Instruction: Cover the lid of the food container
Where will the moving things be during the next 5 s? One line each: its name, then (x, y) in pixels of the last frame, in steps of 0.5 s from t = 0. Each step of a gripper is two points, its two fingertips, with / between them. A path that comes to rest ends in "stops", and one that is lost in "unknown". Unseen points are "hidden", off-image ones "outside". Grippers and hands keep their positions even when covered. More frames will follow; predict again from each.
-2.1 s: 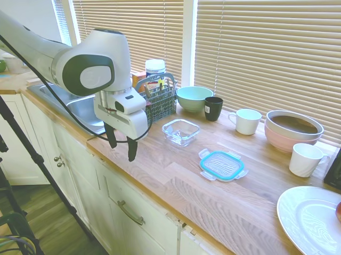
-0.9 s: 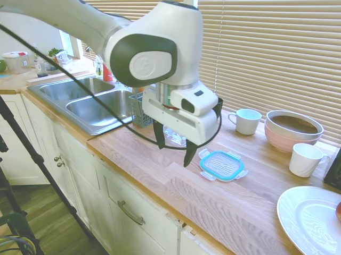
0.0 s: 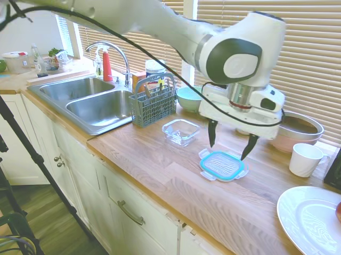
clear lid with blue rim: (222, 165) (222, 165) (222, 165) (221, 164) (219, 164) (215, 162) (211, 160) (204, 158) (203, 158) (204, 158) (200, 148)
gripper: (241, 155)/(215, 144) (249, 167)/(225, 155) (247, 171)/(224, 159) (246, 174)/(223, 162) (243, 174)/(221, 160) (237, 169)/(217, 156) (235, 169)/(215, 156) (226, 166)/(214, 157) (223, 166)/(218, 160) (221, 162)/(221, 162) (218, 137)/(218, 137)

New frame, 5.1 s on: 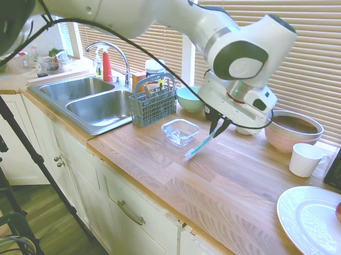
clear lid with blue rim: (200, 146) (199, 136) (199, 127) (200, 123) (195, 119) (189, 118) (185, 119) (181, 120) (181, 122) (184, 124) (186, 125)
gripper: (215, 134)/(215, 134) (206, 117)/(206, 117) (202, 107)/(202, 107) (203, 103)/(203, 103) (196, 99)/(196, 99) (184, 98)/(184, 98) (175, 100)/(175, 100) (172, 105)/(172, 105) (170, 108)/(170, 108) (172, 113)/(172, 113) (174, 115)/(174, 115)

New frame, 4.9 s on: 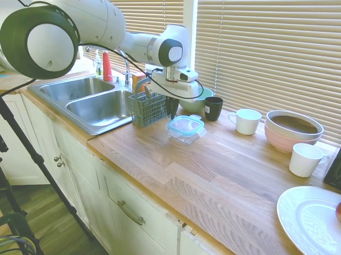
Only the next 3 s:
gripper: (174, 115)/(174, 115) (175, 113)/(175, 113) (176, 113)/(176, 113) (176, 113)/(174, 112) (182, 107)/(174, 103) (188, 118)/(171, 110) (171, 150)/(154, 140)

